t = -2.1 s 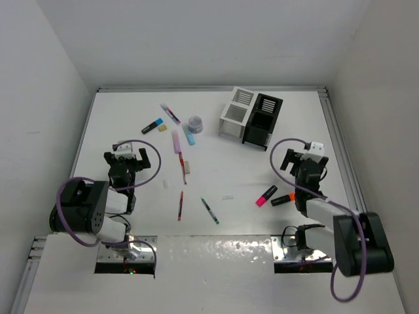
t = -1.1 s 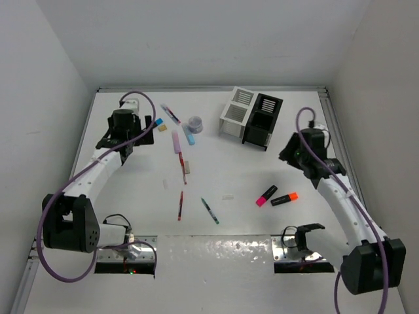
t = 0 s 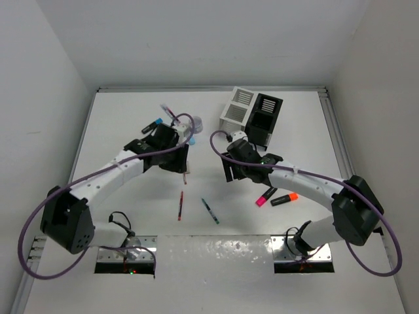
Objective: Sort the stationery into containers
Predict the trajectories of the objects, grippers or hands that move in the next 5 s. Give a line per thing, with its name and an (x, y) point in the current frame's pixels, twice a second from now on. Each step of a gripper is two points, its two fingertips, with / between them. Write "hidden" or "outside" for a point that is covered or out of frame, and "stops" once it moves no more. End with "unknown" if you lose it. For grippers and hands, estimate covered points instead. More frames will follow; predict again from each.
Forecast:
red pen: (181, 205) (181, 205) (177, 208) (143, 165) (98, 120) (99, 131) (103, 135) (109, 133) (135, 129) (168, 124) (202, 119)
clear pen cap: (166, 184) (166, 184) (166, 184) (166, 184) (166, 184) (166, 184) hidden hidden hidden hidden (208, 93)
robot's left gripper: (176, 167)/(185, 169) (173, 196)/(183, 199) (176, 206)/(178, 206) (169, 150)/(171, 150) (87, 119)/(89, 117) (99, 133)/(102, 131) (100, 132)/(102, 131) (103, 131)/(106, 130) (147, 114)/(149, 114) (197, 120)/(199, 121) (208, 119)/(209, 120)
robot's right gripper: (227, 174)/(242, 169) (235, 183)/(250, 179) (239, 185)/(254, 182) (221, 170)/(235, 166) (158, 163)/(168, 158) (158, 176)/(168, 171) (161, 184)/(167, 181) (166, 182)/(166, 181) (192, 101)/(192, 101) (206, 86)/(206, 86) (208, 94)/(208, 94)

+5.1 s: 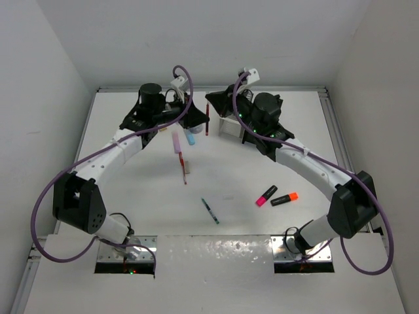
red pen: (208, 118) (208, 116) (208, 116) (208, 117) (208, 118) (208, 119) (209, 122) (209, 116) (207, 106) (205, 107) (205, 112)
clear pen cap: (208, 93) (208, 89) (207, 89) (206, 91) (207, 93) (208, 97) (211, 103) (211, 97) (208, 89) (208, 91) (210, 96)
robot's left gripper: (208, 117)/(209, 118) (209, 116)/(210, 117) (209, 116)/(210, 117) (209, 116)/(210, 117) (209, 117)/(210, 118) (209, 117)/(210, 118) (210, 119)/(211, 120) (209, 125)/(210, 126) (209, 104)/(210, 105) (205, 107)/(206, 109) (207, 112)/(208, 113)
robot's right gripper: (208, 94)/(209, 94) (209, 88)/(209, 88) (210, 85)/(210, 85) (206, 90)/(207, 90) (207, 91)/(207, 91) (207, 96)/(207, 96) (210, 103)/(211, 103) (212, 114)/(213, 114) (208, 146)/(208, 146) (222, 111)/(228, 108) (206, 95)/(218, 90)

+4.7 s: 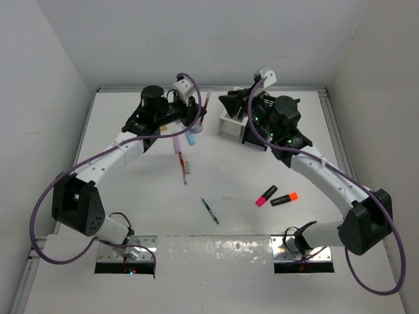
red pen: (205, 110) (206, 112) (206, 113) (207, 118) (208, 118) (208, 114) (223, 110) hidden hidden hidden hidden
clear pen cap: (209, 94) (211, 97) (211, 98) (210, 103) (209, 103) (209, 100) (225, 95) hidden hidden hidden hidden
robot's left gripper: (205, 109)/(207, 111) (207, 112)/(208, 114) (206, 111)/(208, 113) (207, 118)/(209, 119) (208, 119)/(209, 120) (209, 114)/(210, 115) (202, 103)/(218, 120) (175, 107)/(196, 118) (166, 115)/(187, 123) (165, 114)/(186, 122) (164, 111)/(186, 119)
robot's right gripper: (220, 96)/(227, 92) (206, 97)/(214, 94) (206, 96)/(207, 95) (205, 105)/(206, 105) (203, 104)/(204, 103) (202, 103)/(204, 101) (212, 99)/(213, 98) (275, 75)/(276, 75) (270, 90)/(271, 90) (268, 95)/(270, 95) (265, 95)/(273, 96)

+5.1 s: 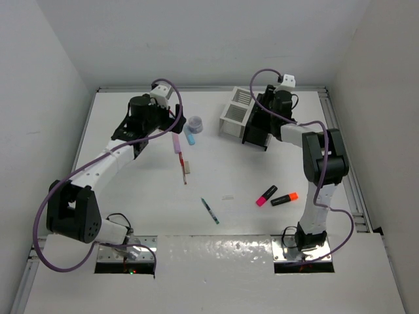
green pen: (209, 211) (209, 211) (209, 211) (209, 211) hidden hidden (198, 168) (185, 142) (180, 143) (176, 143) (165, 142)
robot's left gripper: (164, 111)/(186, 119) (163, 112)/(185, 120) (155, 118)/(178, 123) (140, 139)/(163, 138) (137, 141)/(159, 137) (138, 141)/(160, 139) (163, 143)/(179, 150) (178, 148)/(187, 156) (175, 143)/(182, 145) (178, 144)/(179, 144) (161, 142)/(163, 142)
robot's right gripper: (265, 95)/(273, 97) (271, 77)/(286, 80) (221, 150)/(230, 144) (207, 205)/(213, 198) (213, 219)/(218, 213) (214, 217)/(214, 217) (203, 175)/(204, 175) (188, 152)/(189, 152) (183, 154)/(183, 153) (179, 155)/(179, 155) (207, 160)/(217, 155)

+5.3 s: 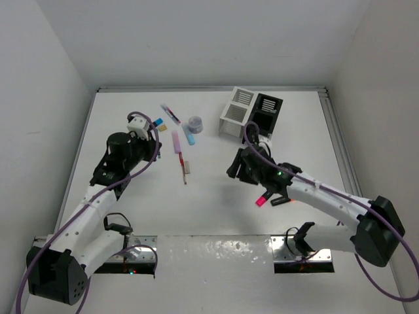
green pen: (158, 142) (156, 142) (155, 143) (155, 144) (159, 146) (174, 147) (189, 139) (194, 134) stops
clear pen cap: (227, 197) (227, 197) (227, 197) (227, 197) (225, 186) (207, 130) (194, 101) (194, 103) (194, 108) (193, 111) (192, 115)
robot's left gripper: (158, 142)/(160, 143) (156, 142)/(159, 142) (155, 143)/(157, 143) (154, 144)/(156, 144) (154, 144)/(157, 144) (179, 151)/(180, 152) (191, 139)/(192, 140) (196, 134)/(197, 135) stops
robot's right gripper: (228, 170)/(240, 174) (228, 185)/(233, 193) (228, 192)/(232, 197) (230, 197)/(233, 201) (230, 192)/(231, 194) (203, 117)/(204, 116) (189, 92)/(191, 91) (194, 98)/(196, 97) (193, 102)/(195, 101) (193, 107)/(194, 106) (192, 109)/(194, 108)

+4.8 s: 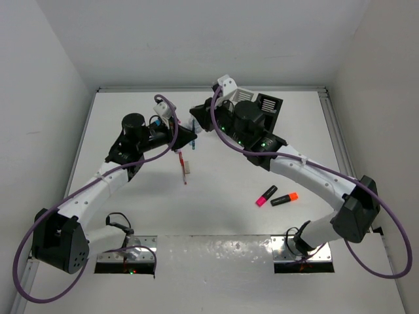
green pen: (194, 133) (193, 135) (195, 139) (195, 143) (194, 144) (187, 128) (188, 128) (185, 128) (182, 132) (180, 138) (180, 138)
clear pen cap: (192, 113) (193, 118) (194, 122) (195, 126) (194, 127) (190, 112) (191, 112) (189, 113) (185, 117) (183, 123) (183, 123)
robot's left gripper: (196, 134)/(197, 135) (195, 134)/(196, 136) (195, 137)/(197, 138) (198, 141)/(199, 143) (195, 143)/(196, 144) (189, 129)/(190, 130) (190, 128)/(191, 130) (187, 127)/(189, 129) (183, 131)/(185, 133) (180, 136)/(182, 137) (182, 139)/(183, 141)
robot's right gripper: (192, 108)/(193, 107) (192, 113)/(193, 112) (194, 120)/(196, 118) (196, 125)/(197, 124) (193, 131)/(196, 129) (208, 142)/(219, 135) (190, 108)/(204, 99) (186, 110)/(186, 109) (182, 119)/(183, 119) (179, 124)/(180, 123) (179, 127)/(181, 126)

